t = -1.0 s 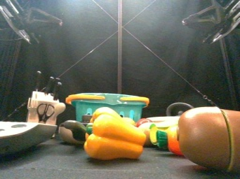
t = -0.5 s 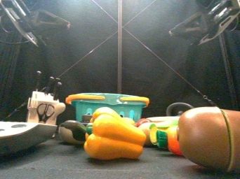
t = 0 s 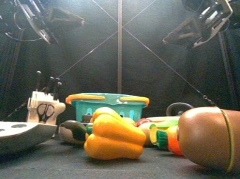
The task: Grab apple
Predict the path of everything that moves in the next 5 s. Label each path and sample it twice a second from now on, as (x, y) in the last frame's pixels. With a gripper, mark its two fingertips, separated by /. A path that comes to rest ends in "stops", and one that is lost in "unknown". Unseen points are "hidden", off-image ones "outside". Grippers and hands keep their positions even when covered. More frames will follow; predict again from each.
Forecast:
left gripper: (84, 21)/(83, 24) (88, 25)/(87, 28) (83, 29)/(82, 31) (80, 31)/(79, 34) (79, 33)/(77, 35) (78, 35)/(77, 37) (76, 38)/(75, 40) (75, 39)/(74, 41) stops
right gripper: (164, 40)/(165, 42) (155, 52)/(156, 54) (145, 52)/(146, 59) (139, 57)/(139, 68) (141, 83)/(144, 91) (143, 104)/(146, 110) (143, 118)/(146, 120) (141, 127)/(146, 127) (139, 129)/(144, 129) (137, 131)/(142, 130) (135, 132)/(140, 130)

